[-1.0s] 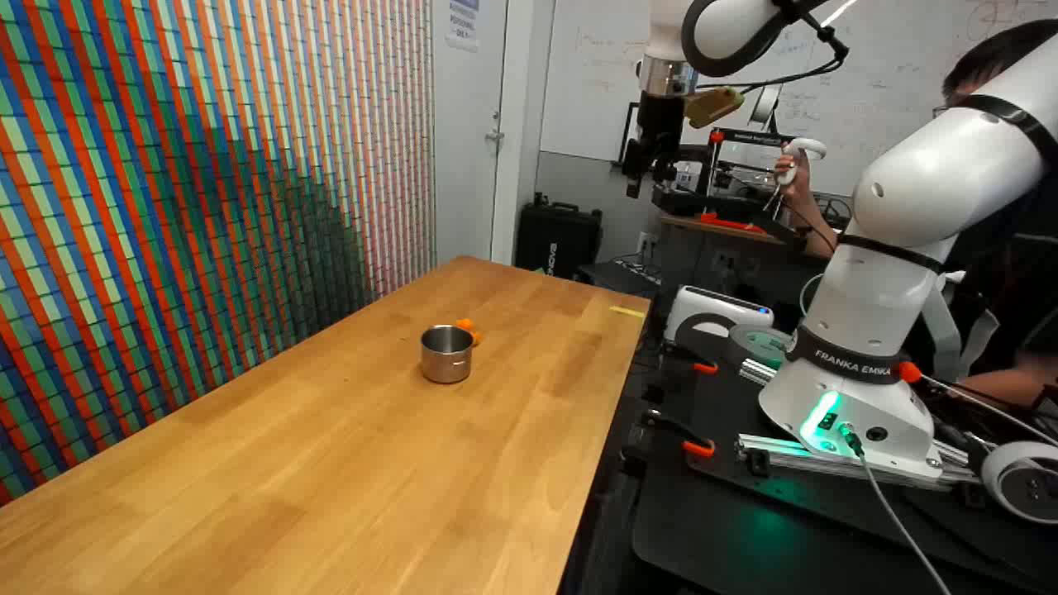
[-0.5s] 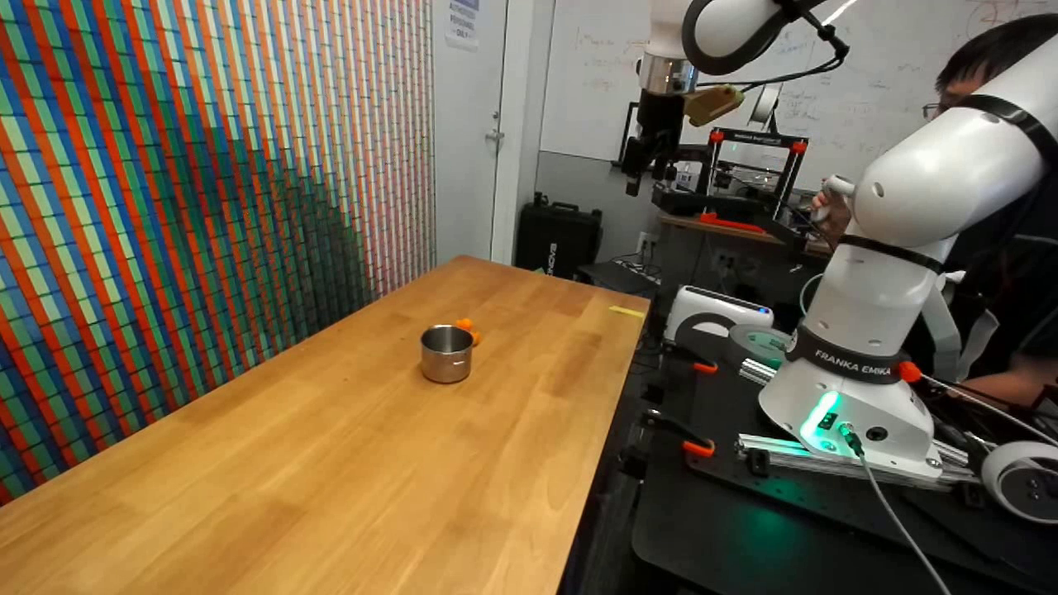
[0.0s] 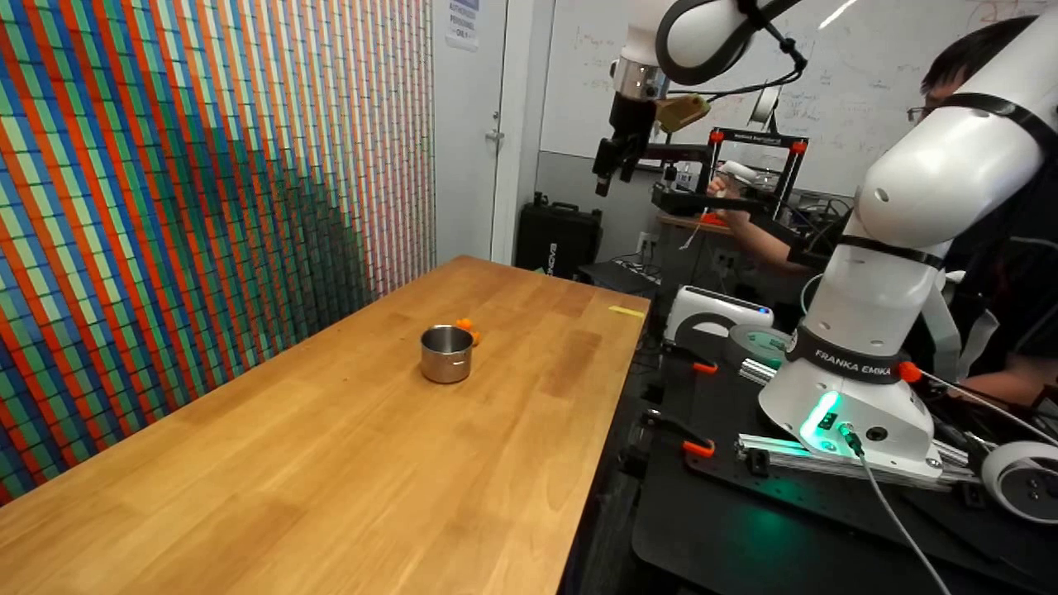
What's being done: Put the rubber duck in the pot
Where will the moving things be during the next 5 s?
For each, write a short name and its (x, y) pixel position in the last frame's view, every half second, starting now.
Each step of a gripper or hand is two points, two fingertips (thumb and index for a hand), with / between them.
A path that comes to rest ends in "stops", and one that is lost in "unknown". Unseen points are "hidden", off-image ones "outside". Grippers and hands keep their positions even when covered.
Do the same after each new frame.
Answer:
orange rubber duck: (466, 334) (466, 334) (466, 334) (466, 334) (466, 334) (466, 334) (466, 334) (471, 325) (468, 302) (467, 301) (465, 319)
human hand: (731, 175)/(712, 185) (745, 191)/(728, 200) (759, 207)/(744, 215) (740, 213)/(725, 221) (727, 210)/(711, 220) (708, 211)/(691, 226) (714, 210)/(698, 221) (760, 175)/(738, 188) (799, 162)/(774, 175) (810, 183)/(784, 194) (805, 192)/(779, 203)
gripper: (625, 180)/(603, 194) (566, 232)/(549, 239) (545, 263)/(530, 274) (532, 279)/(520, 293) (510, 302)/(500, 320) (490, 310)/(480, 330) (472, 329)/(463, 342) (472, 327)/(465, 334) (470, 305)/(462, 308) (466, 295)/(460, 299) (458, 320)/(457, 331)

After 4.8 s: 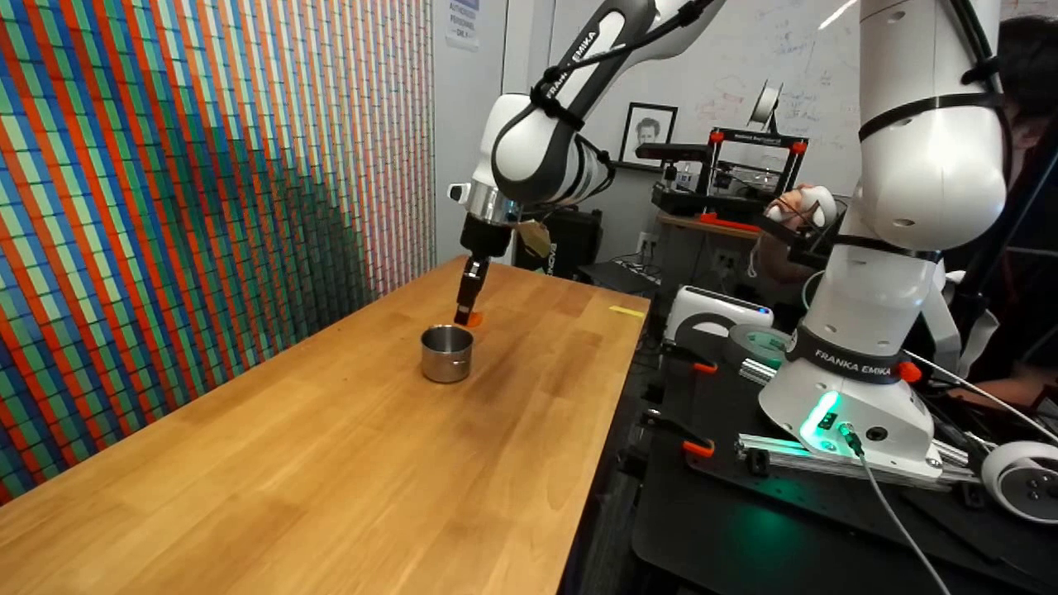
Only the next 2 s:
orange rubber duck: (468, 316) (460, 325) (443, 352) stops
human hand: (805, 193)/(779, 203) (805, 190)/(779, 203) (823, 174)/(797, 195) (825, 135)/(800, 150) (822, 116)/(800, 136)
gripper: (464, 315)/(460, 324) (453, 321)/(453, 334) (454, 318)/(455, 343) (495, 314)/(494, 330) (540, 243)/(539, 252)

